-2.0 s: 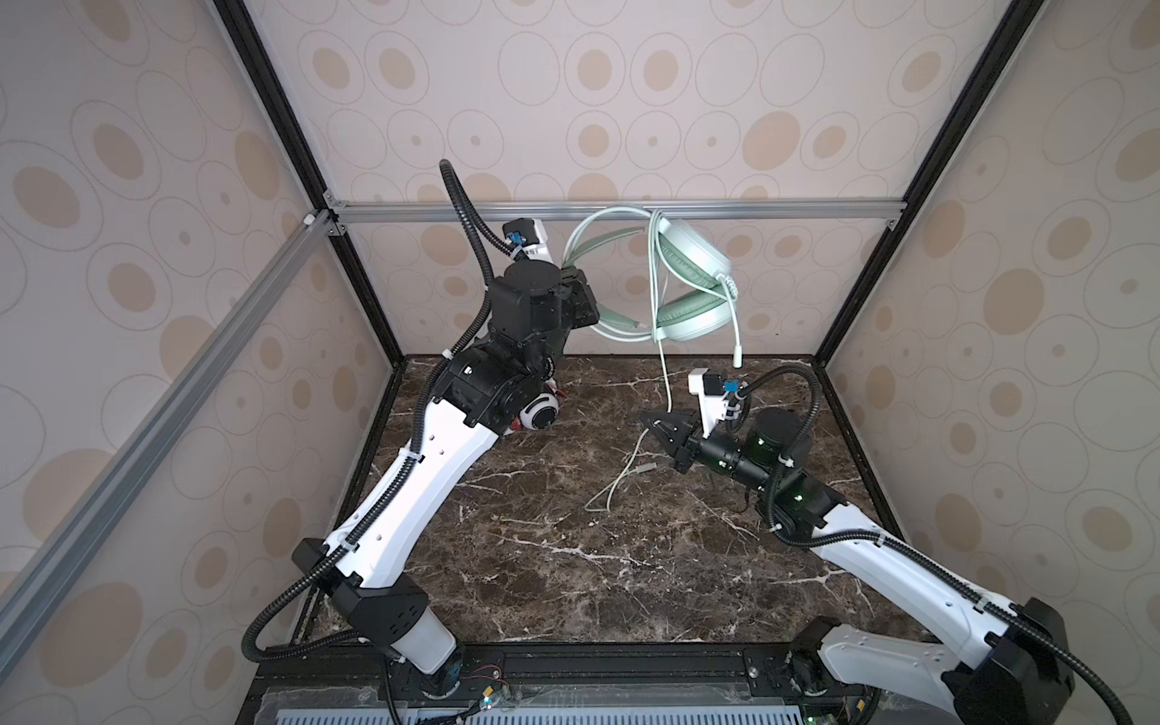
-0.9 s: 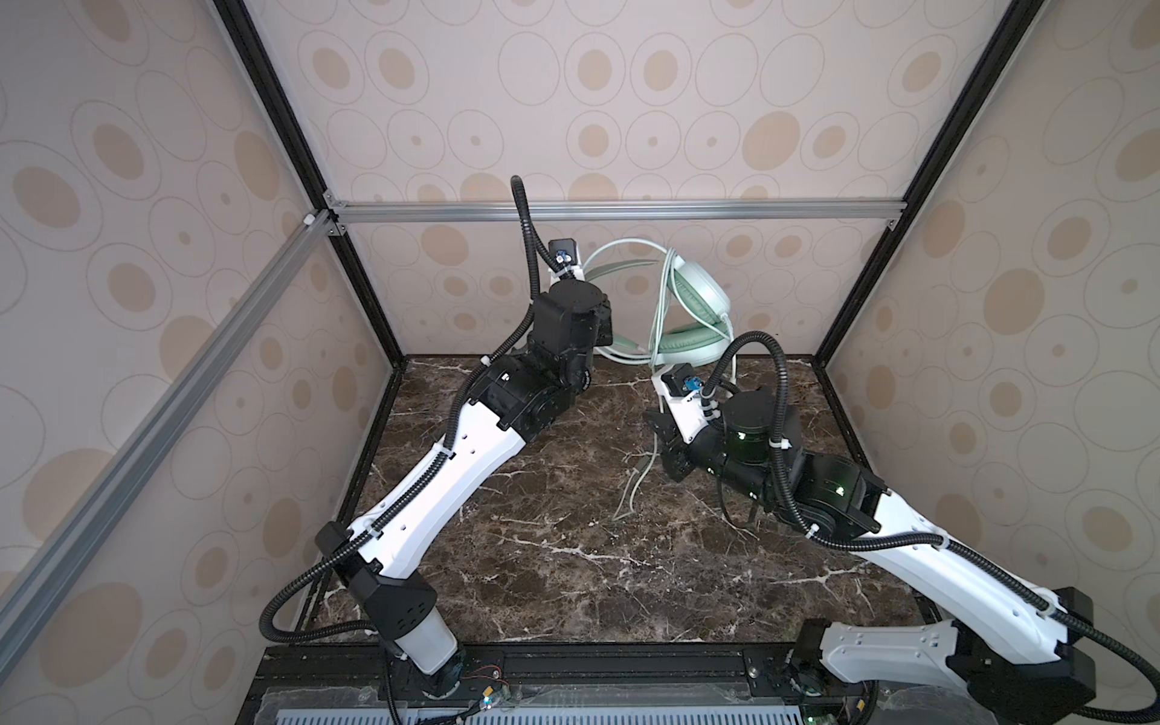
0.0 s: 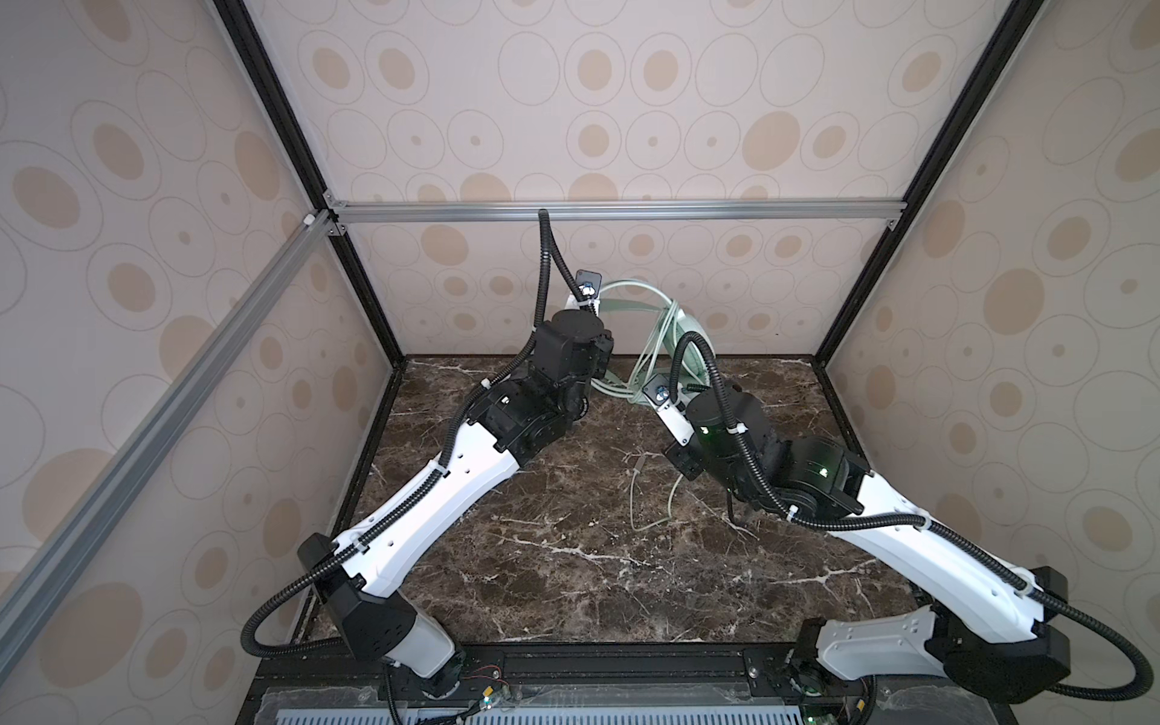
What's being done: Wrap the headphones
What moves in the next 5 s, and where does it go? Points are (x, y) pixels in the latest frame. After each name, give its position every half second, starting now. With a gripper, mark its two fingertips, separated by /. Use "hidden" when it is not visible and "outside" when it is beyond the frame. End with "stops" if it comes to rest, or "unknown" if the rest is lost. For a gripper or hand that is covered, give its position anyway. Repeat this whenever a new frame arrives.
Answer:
mint green headphones: (656, 348) (647, 357) (651, 356) (656, 357) (658, 356) (662, 362) (666, 380) (667, 389) (669, 396) (670, 409) (669, 425)
left gripper: (591, 346)/(604, 350) (591, 352)/(604, 355) (598, 351)/(611, 354) (605, 352)/(618, 355) (609, 353)/(622, 356) (613, 358)/(625, 362) (610, 369)/(622, 373) (604, 374)/(616, 377) (604, 380)/(616, 384) (609, 391)/(621, 394) (602, 399)/(615, 403)
right gripper: (669, 439)/(674, 433) (663, 435)/(669, 430) (662, 438)/(667, 433) (660, 443)/(666, 438) (665, 445)/(671, 439) (672, 437)/(677, 432) (683, 428)/(688, 422) (691, 433)/(696, 428) (685, 428)/(691, 423) (700, 411)/(706, 405) (725, 399)/(729, 393)

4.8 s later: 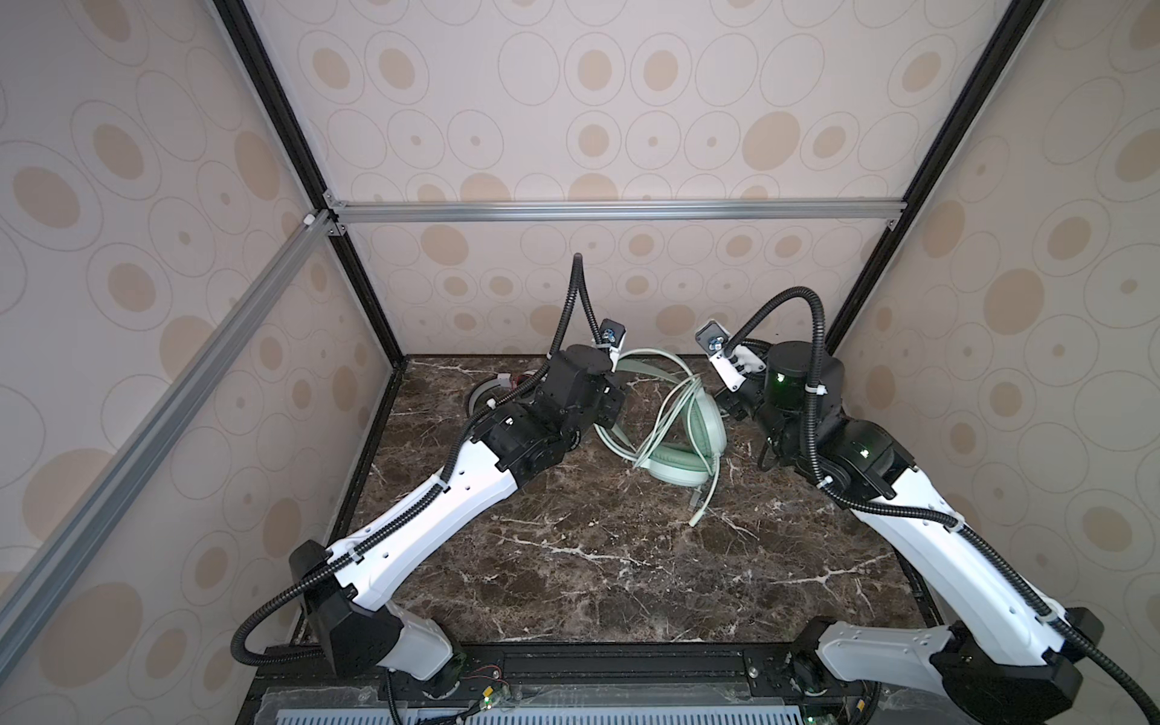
mint green headphones: (669, 424) (671, 426) (674, 408) (681, 392) (685, 385) (687, 384) (687, 379) (689, 372) (671, 348) (656, 331) (650, 340)
left gripper: (604, 401)/(616, 404) (600, 397)/(613, 401) (596, 381)/(609, 384) (601, 360)/(613, 364) (604, 351)/(615, 355) (605, 350)/(616, 353) (604, 346)/(614, 350) (604, 343)/(614, 346) (586, 337)/(597, 341) (572, 339)/(584, 342) (571, 350)/(584, 353)
right gripper: (718, 402)/(721, 397) (739, 391)/(743, 386) (734, 417)/(738, 411) (722, 439)/(726, 433) (698, 450)/(702, 444) (665, 453)/(669, 448) (656, 448)/(660, 442) (660, 449)/(663, 444) (659, 461)/(663, 456) (644, 485)/(650, 479) (643, 498)/(649, 493)

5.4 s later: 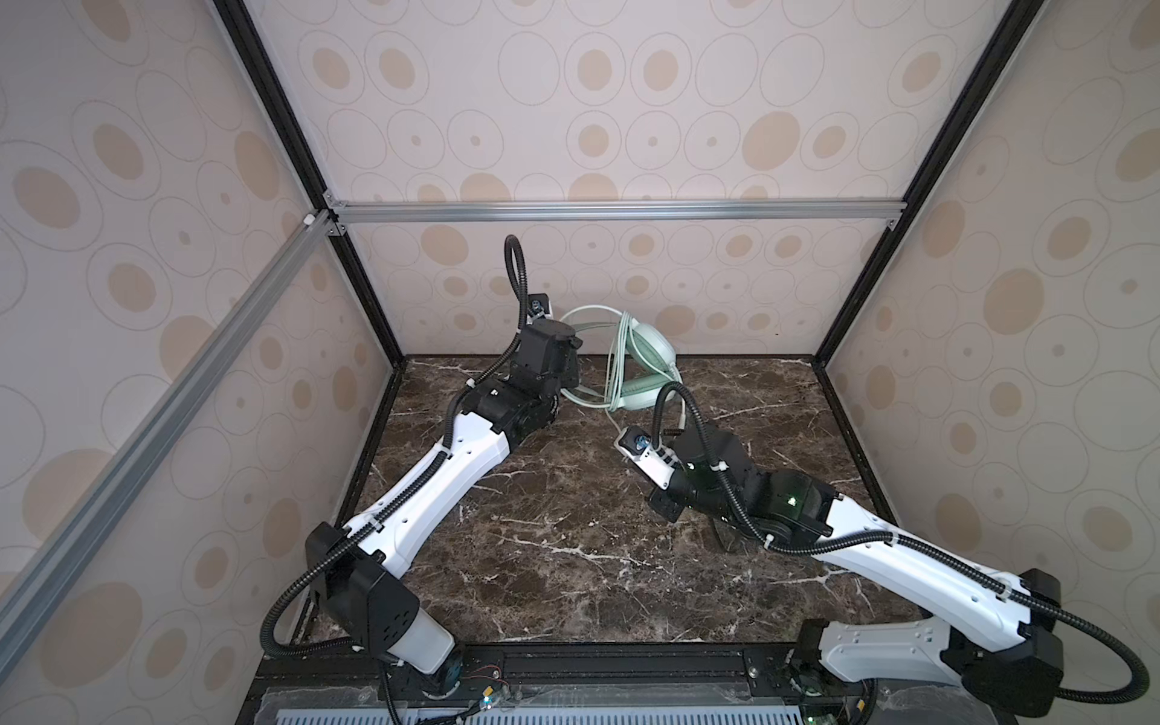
mint green headphones: (623, 361) (611, 404) (616, 446) (629, 462) (627, 483) (627, 485) (626, 484) (625, 484) (626, 482) (633, 468) (652, 431)
left gripper: (558, 370)/(571, 373) (555, 395)/(568, 399) (562, 424)/(575, 428) (567, 435)/(580, 439) (570, 447)/(582, 452) (570, 447)/(581, 453) (568, 446)/(579, 451) (567, 446)/(578, 451) (567, 447)/(578, 452) (571, 444)/(582, 449) (589, 424)/(600, 428)
right gripper: (649, 491)/(654, 486) (640, 461)/(645, 456) (647, 444)/(651, 439) (669, 442)/(672, 437) (682, 447)/(686, 441) (685, 460)/(689, 454) (683, 464)/(687, 458) (675, 462)/(680, 455) (686, 468)/(694, 454) (706, 461)/(710, 440) (729, 435)/(727, 410)

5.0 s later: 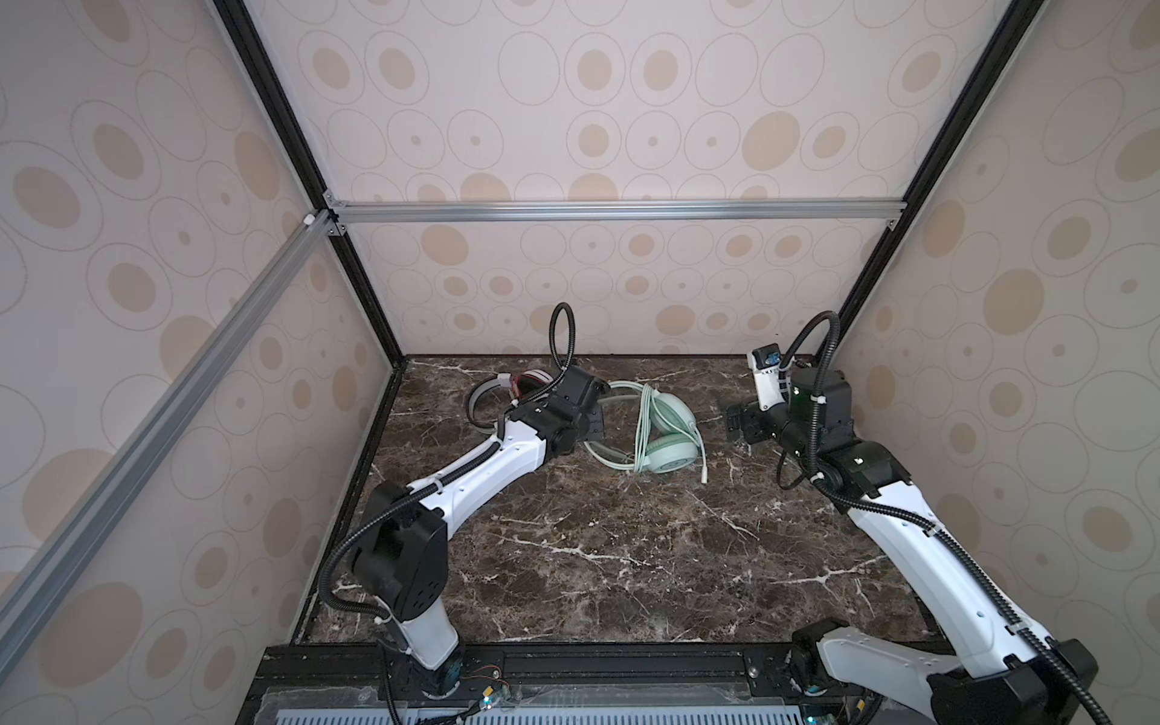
left gripper: (589, 424)/(600, 428) (604, 412)/(615, 414) (604, 410)/(615, 411) (604, 414)/(614, 416) (599, 412)/(617, 420) (595, 407)/(618, 418) (608, 408)/(626, 427) (538, 452)/(548, 480) (426, 494)/(493, 484) (414, 492)/(480, 475) (419, 480)/(482, 466)
right gripper: (729, 435)/(727, 410) (735, 440)/(730, 411) (739, 446)/(733, 416) (741, 449)/(736, 418) (741, 449)/(736, 419) (741, 451)/(736, 420) (750, 471)/(748, 442) (754, 517)/(755, 485) (752, 508)/(759, 481) (747, 487)/(752, 457) (741, 480)/(746, 449)

